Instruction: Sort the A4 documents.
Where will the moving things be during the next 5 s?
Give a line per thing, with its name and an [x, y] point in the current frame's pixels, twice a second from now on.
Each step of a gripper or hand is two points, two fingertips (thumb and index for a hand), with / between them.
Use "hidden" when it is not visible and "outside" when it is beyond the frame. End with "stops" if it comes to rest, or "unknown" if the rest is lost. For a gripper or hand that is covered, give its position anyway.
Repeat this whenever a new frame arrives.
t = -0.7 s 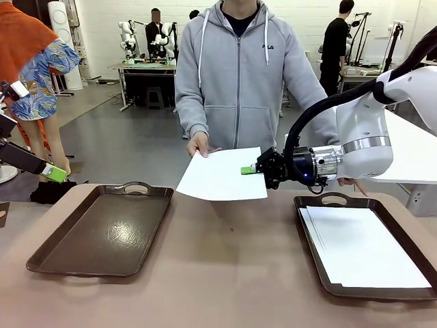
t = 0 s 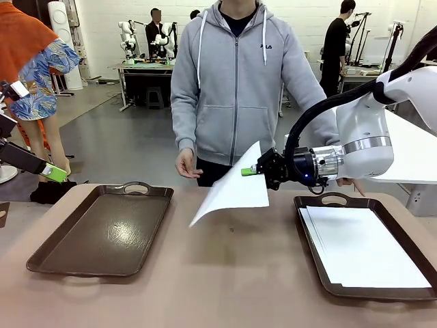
white A4 sheet: [236, 186] [236, 186] [236, 187] [236, 187] [236, 187] [276, 198] [315, 211] [344, 230] [355, 240] [359, 241] [362, 241]
hand on the left: [190, 173]/[199, 176] [185, 182]/[194, 179] [190, 185]/[198, 183] [184, 185]/[193, 179] [186, 185]/[194, 180] stops
robot's right gripper: [242, 174]/[242, 173] [242, 174]/[242, 173] [242, 174]/[242, 173] [242, 174]/[242, 173] [242, 174]/[242, 173] [263, 184]/[263, 184] [322, 197]/[322, 197] [350, 221]/[350, 220] [367, 231]/[367, 231] [372, 236]/[371, 236] [373, 238]/[373, 237]

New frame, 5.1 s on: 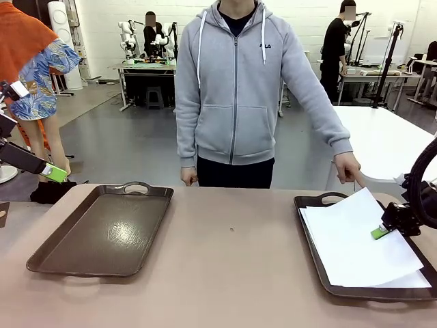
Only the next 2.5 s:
hand on the right: [351, 180]/[368, 193] [354, 179]/[371, 192] [355, 179]/[372, 191] [355, 178]/[373, 191] [352, 179]/[369, 192] [335, 172]/[345, 186]
robot's right gripper: [374, 238]/[372, 236] [380, 238]/[371, 229] [397, 240]/[378, 226] [406, 237]/[383, 223] stops

